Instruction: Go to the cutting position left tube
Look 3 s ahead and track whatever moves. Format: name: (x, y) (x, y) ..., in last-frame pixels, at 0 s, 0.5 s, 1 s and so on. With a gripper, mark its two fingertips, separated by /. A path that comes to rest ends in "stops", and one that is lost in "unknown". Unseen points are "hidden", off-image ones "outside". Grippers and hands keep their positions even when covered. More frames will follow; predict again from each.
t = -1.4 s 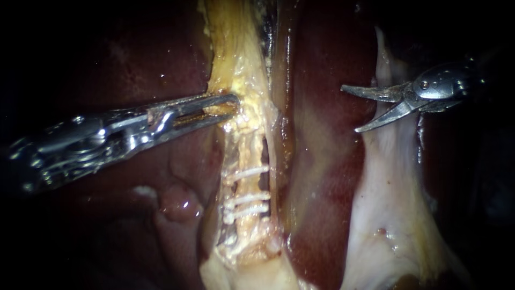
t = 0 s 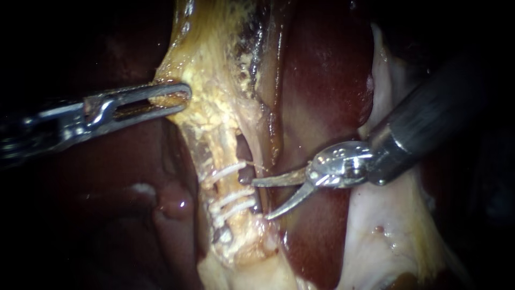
right gripper: (252, 183)/(267, 218) (243, 177)/(253, 210) (238, 174)/(241, 207) (234, 180)/(231, 211) (224, 185)/(218, 215) (210, 187)/(206, 213) (201, 188)/(199, 213)

